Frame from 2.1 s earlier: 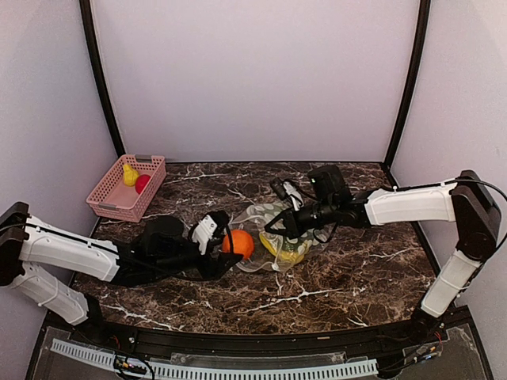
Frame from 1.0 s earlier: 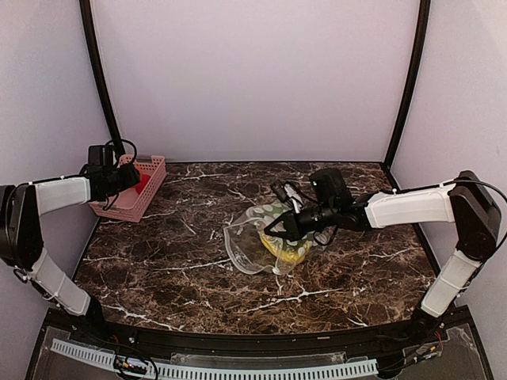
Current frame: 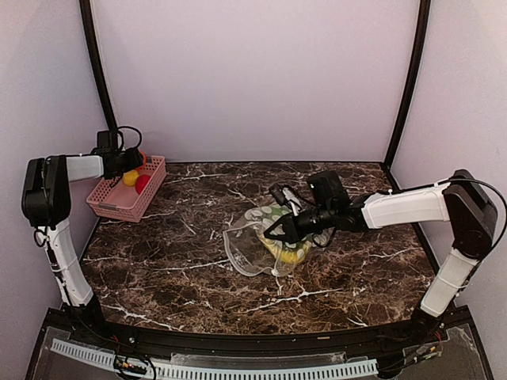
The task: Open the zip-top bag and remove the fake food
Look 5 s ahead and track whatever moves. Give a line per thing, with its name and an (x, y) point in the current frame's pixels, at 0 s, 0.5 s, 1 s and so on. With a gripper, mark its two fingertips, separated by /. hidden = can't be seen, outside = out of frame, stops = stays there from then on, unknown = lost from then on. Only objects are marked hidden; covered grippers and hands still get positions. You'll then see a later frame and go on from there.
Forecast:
clear polka-dot zip-top bag: (274, 240) (274, 240) (274, 240) (274, 240) (275, 240) (273, 239) (270, 239) (266, 243) (267, 247) stops
orange fruit: (136, 159) (142, 162) (143, 171) stops
green and orange mango: (280, 234) (280, 234) (280, 234) (280, 234) (282, 233) (279, 233) (273, 237) (266, 239) (262, 238) stops
yellow banana bunch: (283, 249) (283, 249) (283, 249) (283, 249) (284, 250) (281, 250) (271, 252) (266, 257) (266, 260) (265, 260) (263, 263)
small green striped watermelon: (279, 216) (279, 216) (279, 216) (279, 216) (279, 216) (277, 217) (272, 221) (265, 224) (260, 224) stops
robot's left gripper: (128, 165)/(142, 158) (134, 163)/(149, 157) (135, 164)/(153, 158) (140, 151)/(161, 145) (169, 182)/(191, 188) (212, 224)/(230, 249) (241, 231)/(255, 255) (245, 234)/(258, 258) (241, 239)/(256, 263) (239, 238)/(258, 262) (236, 246)/(256, 259)
robot's right gripper: (266, 234)/(266, 234) (265, 234)/(266, 234) (265, 234)/(266, 234) (266, 234)/(266, 234) (267, 234)/(267, 234) (258, 230)/(258, 230) (246, 218)/(246, 218) (252, 233)/(257, 229) (277, 214)/(287, 211) (277, 226)/(289, 222) (281, 234)/(281, 234)

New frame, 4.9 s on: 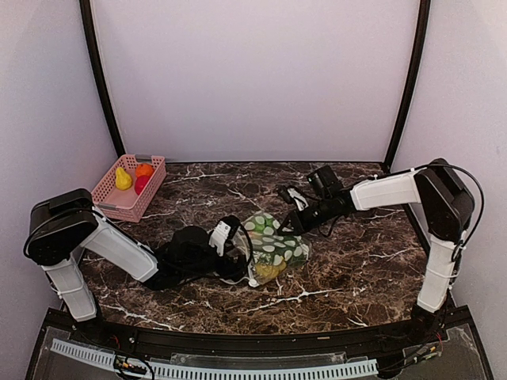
clear polka-dot zip-top bag: (266, 249) (267, 252) (270, 251) (268, 253) (273, 251) (282, 248) (276, 249) stops
green and orange mango: (260, 241) (260, 245) (263, 248) (263, 249) (252, 247) (232, 244) (178, 190) (142, 163) (128, 183) (127, 192) (127, 196)
yellow banana bunch: (263, 263) (264, 268) (268, 268) (265, 270) (268, 264) (275, 256) stops
small green striped watermelon: (261, 226) (265, 230) (272, 231) (272, 233) (275, 231) (288, 227) stops
dark green vegetable: (288, 251) (291, 255) (295, 258) (294, 261) (298, 257) (305, 252) stops
robot's left gripper: (236, 245)/(257, 259) (238, 254)/(256, 256) (255, 257)/(270, 254) (264, 255)/(275, 252) (250, 252)/(260, 250) (231, 243)/(242, 240) (170, 185)/(181, 178) (136, 165)/(149, 158) (121, 187)/(135, 182) (121, 200)/(138, 194) (121, 197)/(138, 190)
robot's right gripper: (279, 232)/(281, 232) (286, 231)/(287, 231) (284, 236)/(284, 236) (277, 242)/(277, 241) (294, 231)/(294, 231) (305, 229)/(305, 229) stops

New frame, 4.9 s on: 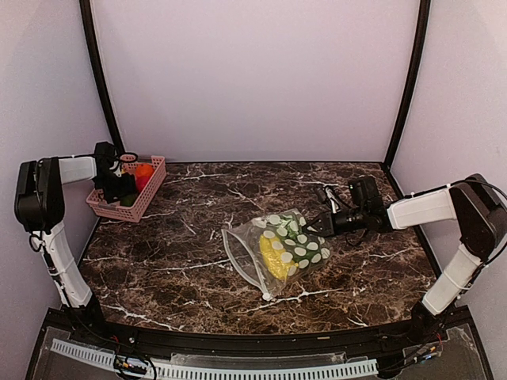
clear polka-dot zip-top bag: (275, 251) (275, 252) (275, 252) (276, 254) (281, 256) (281, 257) (280, 259) (278, 258) (283, 257) (280, 257) (279, 257)
yellow banana bunch: (275, 257) (275, 258) (276, 258) (276, 259) (276, 260) (276, 263) (274, 267) (267, 263) (241, 261) (219, 256) (167, 202)
dark green vegetable: (305, 253) (305, 253) (305, 254) (306, 256) (307, 259) (306, 262) (303, 264) (303, 263) stops
robot's left gripper: (121, 199)/(138, 192) (120, 171)/(137, 163) (171, 208)/(187, 205) (215, 248)/(227, 247) (247, 253)/(257, 252) (261, 259)/(273, 257) (266, 261)/(276, 258) (259, 255)/(266, 254) (231, 251)/(238, 250) (210, 247)/(218, 246) (155, 193)/(162, 191)
robot's right gripper: (303, 229)/(304, 229) (303, 229)/(304, 229) (304, 231)/(304, 231) (305, 235)/(305, 235) (305, 240)/(305, 240) (301, 243)/(302, 243) (295, 246)/(295, 246) (299, 243)/(299, 243) (308, 238)/(309, 238) stops

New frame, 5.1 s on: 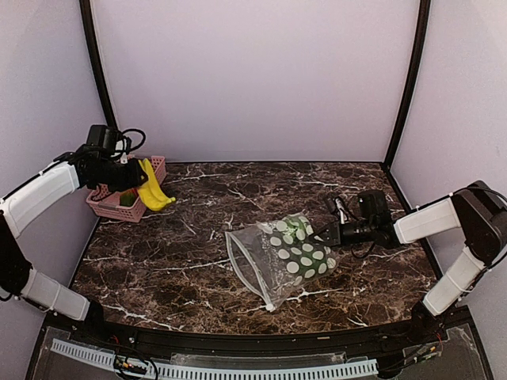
yellow banana bunch: (154, 188) (125, 172) (113, 181) (110, 183) (109, 190) (112, 193) stops
small green striped watermelon: (293, 231) (293, 231) (293, 231) (293, 231) (293, 231) (293, 231) (293, 231) (293, 231) (286, 233) (283, 234) (278, 236)
robot's left gripper: (140, 181)/(148, 179) (110, 165)/(118, 162) (99, 164)/(107, 164) (96, 158)/(103, 159) (102, 168)/(110, 171) (103, 175)/(115, 180) (114, 152)/(131, 158) (144, 173)/(161, 179) (182, 217)/(196, 228) (228, 267)/(234, 277) (247, 258)/(257, 274)
robot's right gripper: (310, 238)/(311, 238) (310, 237)/(310, 237) (309, 238)/(309, 238) (309, 239)/(309, 239) (309, 239)/(309, 239) (309, 239)/(309, 239) (309, 239)/(309, 239) (309, 241)/(309, 241) (303, 238)/(303, 238) (303, 237)/(303, 237) (297, 234)/(297, 234)

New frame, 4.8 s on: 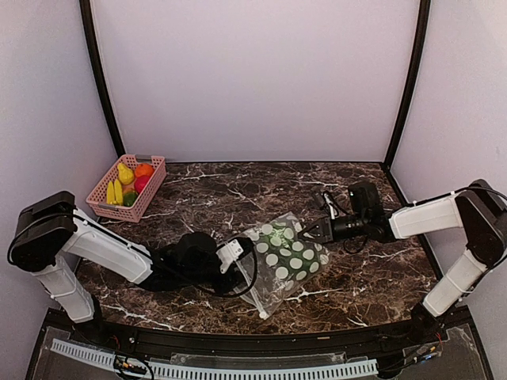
clear polka-dot zip-top bag: (276, 260) (277, 259) (275, 260) (273, 255) (273, 251) (274, 252) (282, 250) stops
small green striped watermelon: (280, 236) (276, 238) (272, 244) (269, 241) (266, 240) (264, 241) (246, 244) (220, 221) (161, 175) (131, 168) (128, 173)
robot's left gripper: (241, 264)/(249, 277) (250, 255)/(263, 276) (252, 246)/(267, 271) (253, 236)/(269, 260) (256, 234)/(270, 256) (257, 235)/(269, 256) (238, 242)/(251, 263) (215, 223)/(232, 242) (151, 171)/(172, 174) (120, 172)/(139, 165) (117, 177)/(133, 169)
robot's right gripper: (299, 236)/(299, 236) (297, 233)/(297, 233) (295, 243)/(296, 243) (290, 238)/(291, 238) (279, 241)/(280, 241) (280, 244)/(280, 244) (296, 241)/(297, 241) (302, 240)/(302, 240) stops

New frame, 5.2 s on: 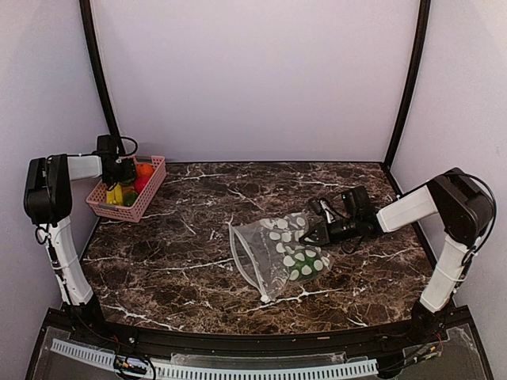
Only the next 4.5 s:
clear polka-dot zip-top bag: (280, 253) (280, 253) (280, 255) (278, 256) (278, 256) (279, 256) (280, 260) (279, 264) (277, 267) (281, 259)
dark green vegetable: (303, 264) (303, 264) (304, 265) (302, 264) (301, 264) (302, 266) (299, 270) (293, 275) (286, 280) (270, 275)
robot's left gripper: (117, 178)/(135, 171) (112, 173)/(135, 165) (134, 168)/(160, 163) (171, 208)/(195, 215) (200, 237)/(220, 258) (235, 263)/(246, 285) (258, 259)/(269, 281) (273, 262)/(283, 292) (282, 271)/(290, 296) (265, 268)/(274, 290)
robot's right gripper: (301, 240)/(301, 241) (301, 241)/(301, 241) (302, 241)/(302, 241) (299, 237)/(305, 237) (312, 233)/(322, 233) (321, 254)/(325, 254) (319, 258)/(319, 258) (307, 266)/(307, 266) (301, 267)/(302, 267) (317, 248)/(317, 248)

